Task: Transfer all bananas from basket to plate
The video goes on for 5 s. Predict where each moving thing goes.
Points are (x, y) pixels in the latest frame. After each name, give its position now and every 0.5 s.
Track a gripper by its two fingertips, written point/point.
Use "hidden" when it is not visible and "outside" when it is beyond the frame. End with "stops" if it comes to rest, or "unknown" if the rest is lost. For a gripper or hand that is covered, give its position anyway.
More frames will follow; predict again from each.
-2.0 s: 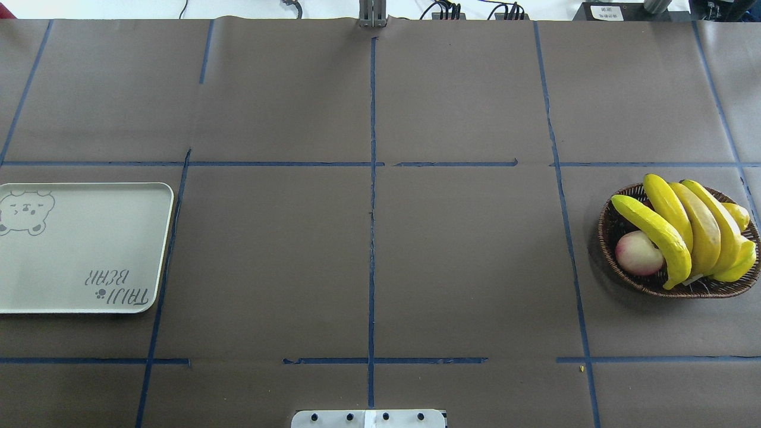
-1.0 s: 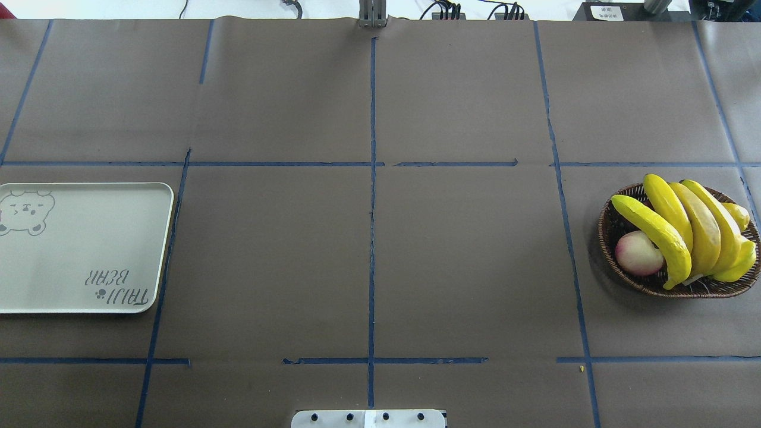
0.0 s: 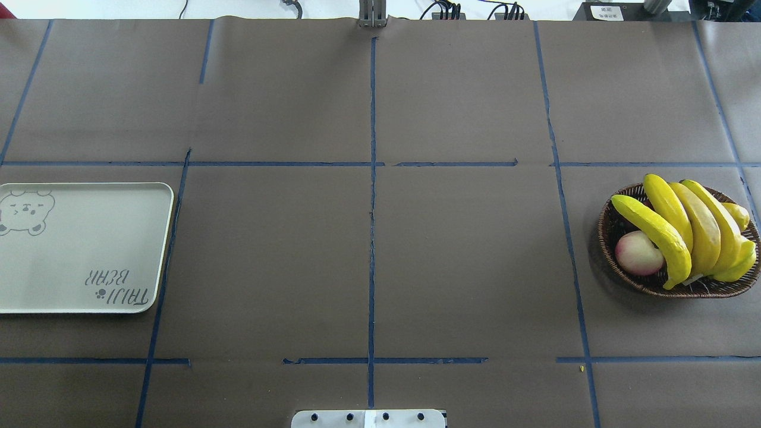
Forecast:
bright yellow banana: (659, 235) (659, 235) (659, 235) (659, 235) (659, 235) (659, 235) (658, 234) (657, 233) (627, 198) (548, 170) (470, 171)
robot's left gripper: outside outside outside outside outside outside outside outside outside outside/(20, 103) (114, 112)/(148, 89)
robot's right gripper: outside outside (692, 216)/(732, 209) (666, 239)/(702, 228) (658, 250)/(687, 239) (656, 255)/(685, 244) (657, 255)/(683, 246) (662, 248)/(676, 243) (650, 223)/(664, 220) (544, 168)/(559, 173) (447, 194)/(462, 200)

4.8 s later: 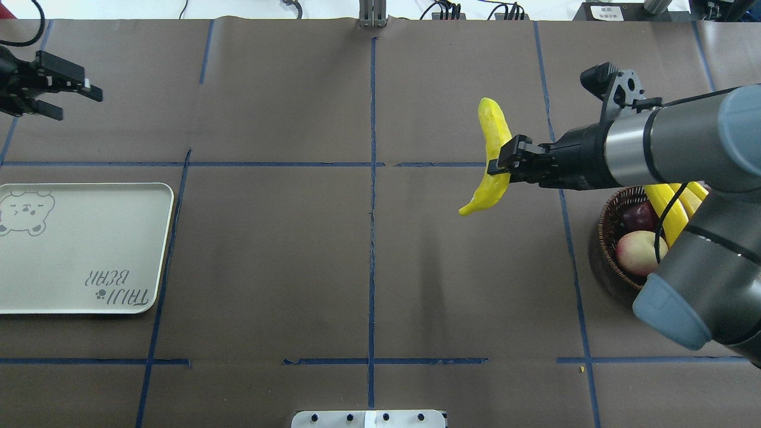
bright yellow banana: (492, 158) (447, 183) (402, 208) (379, 221) (379, 227) (378, 233) (367, 223) (306, 202) (163, 194) (47, 223) (16, 232)
robot's left gripper: (58, 113)/(96, 97) (166, 116)/(195, 85) (289, 150)/(318, 113) (345, 184)/(376, 148) (368, 212)/(400, 179) (382, 209)/(396, 195) (380, 203)/(391, 192) (325, 169)/(336, 158) (176, 175)/(189, 169) (49, 213)/(65, 211) (23, 220)/(40, 219)
robot's right gripper: (490, 170)/(505, 177) (409, 222)/(425, 226) (375, 240)/(391, 243) (373, 239)/(389, 243) (373, 239)/(389, 243) (373, 239)/(390, 243) (369, 235)/(404, 243) (381, 233)/(428, 244) (441, 218)/(491, 227) (508, 204)/(558, 208) (515, 203)/(565, 206)

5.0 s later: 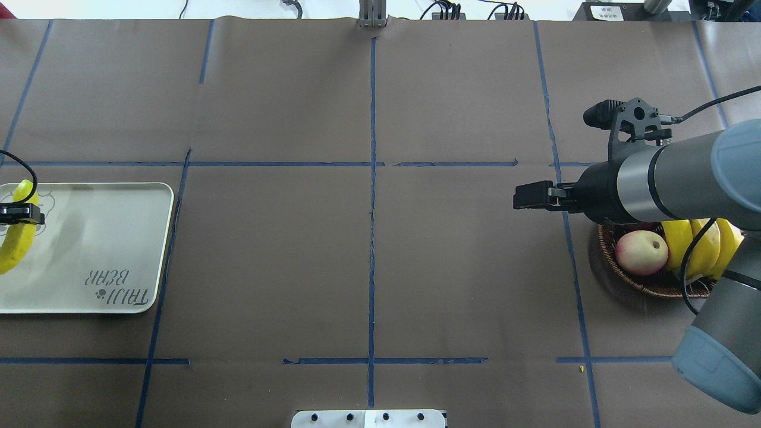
robot's left gripper: (23, 220)/(40, 219) (9, 216)/(50, 213) (40, 206)/(80, 201) (84, 185)/(119, 171) (95, 181)/(130, 165) stops
robot's right gripper: (515, 203)/(565, 206) (520, 201)/(570, 205) (583, 200)/(633, 200) (672, 228)/(722, 219) (701, 248)/(746, 242) (706, 251)/(737, 248) (702, 249)/(730, 246) (698, 246)/(726, 243) (696, 245)/(724, 242) (696, 246)/(724, 243) (699, 243)/(716, 241)

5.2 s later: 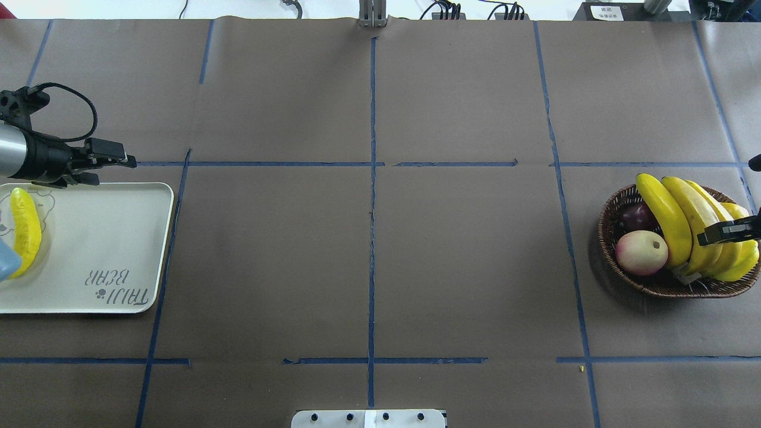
golden yellow banana: (698, 222) (724, 185) (661, 147) (546, 136) (460, 150) (405, 168) (400, 175) (400, 180) (387, 177) (307, 173) (131, 184)
robot's left gripper: (99, 179)/(134, 164) (98, 180)/(133, 164) (137, 168)/(170, 149) (227, 147)/(256, 116) (318, 149)/(346, 108) (361, 150)/(391, 106) (387, 161)/(417, 119) (403, 157)/(420, 135) (402, 152)/(413, 137) (321, 136)/(332, 124) (146, 164)/(160, 158)
robot's right gripper: (700, 238)/(717, 237) (737, 204)/(754, 204) (664, 162)/(680, 163) (541, 145)/(557, 151) (436, 170)/(454, 175) (397, 189)/(415, 194) (394, 191)/(412, 196) (393, 191)/(412, 196) (387, 187)/(430, 199) (395, 187)/(441, 200) (458, 175)/(504, 187)

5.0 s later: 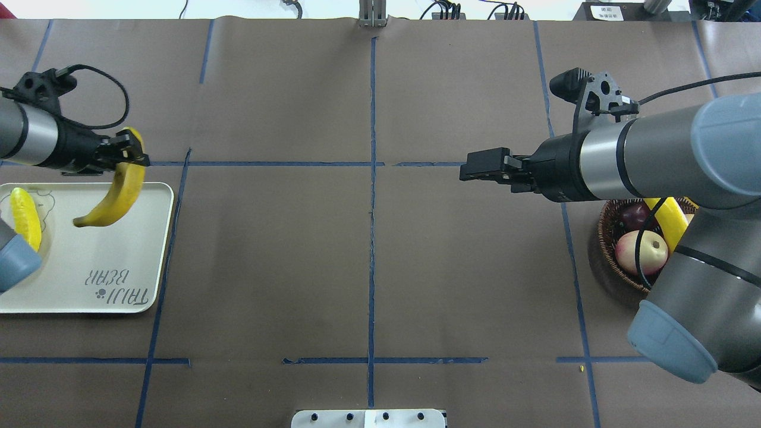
golden yellow banana: (120, 184) (60, 208) (97, 213) (115, 214) stops
long yellow banana: hidden (718, 228) (718, 228) (718, 228) (718, 228) (718, 228) (718, 228) (718, 228) (716, 225) (706, 209) (678, 170)
robot's left gripper: (138, 166)/(152, 161) (69, 191)/(85, 187) (35, 196)/(72, 188) (43, 194)/(87, 184) (74, 189)/(115, 175) (101, 175)/(141, 158) (109, 171)/(149, 154) stops
robot's right gripper: (461, 175)/(507, 186) (492, 180)/(541, 186) (527, 181)/(575, 184) (599, 185)/(646, 181) (689, 206)/(735, 195) (722, 232)/outside (721, 244)/outside (716, 250)/(758, 242) (717, 252)/(747, 247) (723, 241)/(739, 238) (746, 207)/outside

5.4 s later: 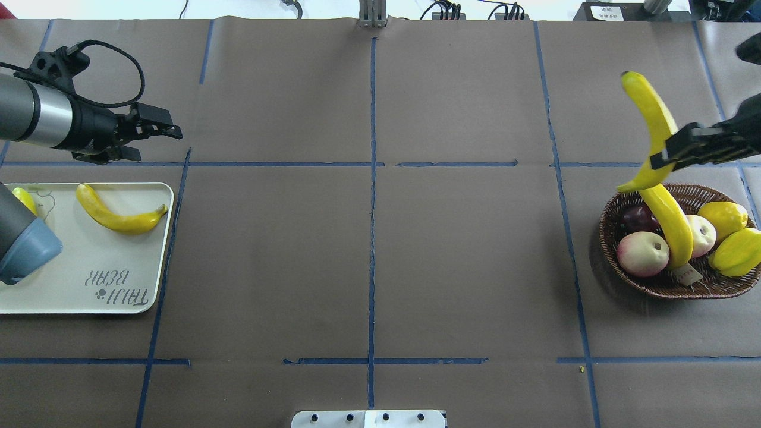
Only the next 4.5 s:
long yellow banana: (654, 134) (553, 157) (453, 180) (400, 194) (397, 199) (397, 203) (380, 200) (286, 188) (147, 220) (62, 244)
robot's left gripper: (141, 156)/(179, 136) (226, 150)/(262, 121) (292, 156)/(325, 120) (354, 171)/(386, 135) (376, 177)/(410, 140) (391, 172)/(408, 154) (389, 165)/(400, 153) (292, 157)/(304, 147) (146, 190)/(160, 185) (69, 218)/(86, 215)
robot's right gripper: (654, 165)/(671, 167) (488, 182)/(506, 185) (404, 223)/(423, 224) (390, 232)/(410, 232) (389, 234)/(408, 234) (388, 233)/(408, 234) (380, 228)/(423, 231) (434, 205)/(485, 212) (540, 182)/(588, 189) (606, 193)/(654, 196)

